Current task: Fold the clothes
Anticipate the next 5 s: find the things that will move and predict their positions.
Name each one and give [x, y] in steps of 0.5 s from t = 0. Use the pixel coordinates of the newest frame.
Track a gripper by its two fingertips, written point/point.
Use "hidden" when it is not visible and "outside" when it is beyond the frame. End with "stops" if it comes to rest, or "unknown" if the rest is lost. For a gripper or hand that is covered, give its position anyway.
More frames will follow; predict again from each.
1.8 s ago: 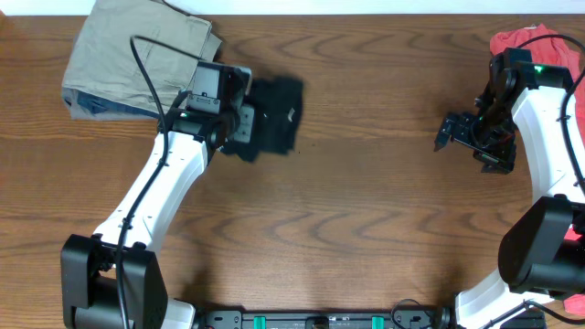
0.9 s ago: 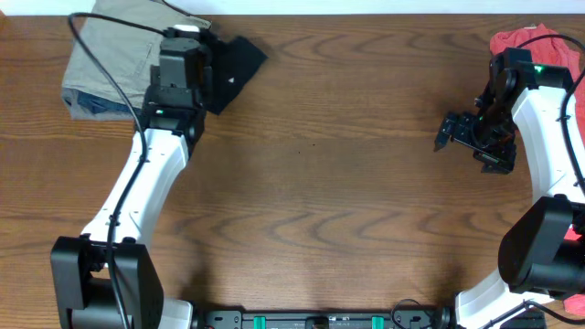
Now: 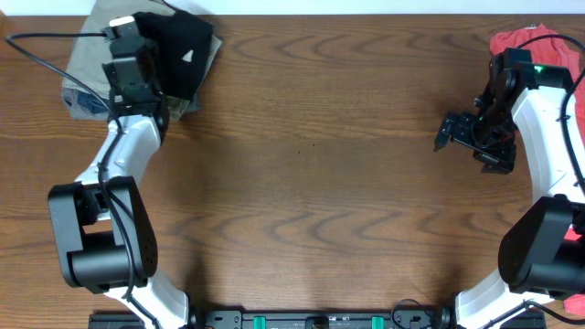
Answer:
folded black garment: [168, 55] [151, 57] [142, 58] stops
left gripper: [157, 48]/[150, 44] [143, 43]/[111, 46] [154, 70]/[110, 71] [199, 138]/[157, 133] [206, 165]/[163, 163] [204, 182]/[159, 185] [202, 199]/[154, 206] [215, 202]/[169, 207] [220, 186]/[176, 188] [214, 180]/[171, 183] [204, 179]/[161, 186]

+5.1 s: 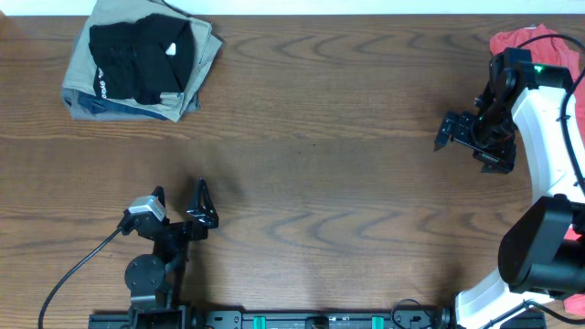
right gripper: [436, 150]/[483, 170] [436, 150]/[483, 170] [434, 149]/[481, 169] [415, 152]/[468, 171] [410, 161]/[472, 175] [448, 178]/[506, 184] [433, 191]/[486, 190] [429, 182]/[480, 175] [425, 179]/[474, 172] [418, 185]/[468, 179] [418, 185]/[468, 179]

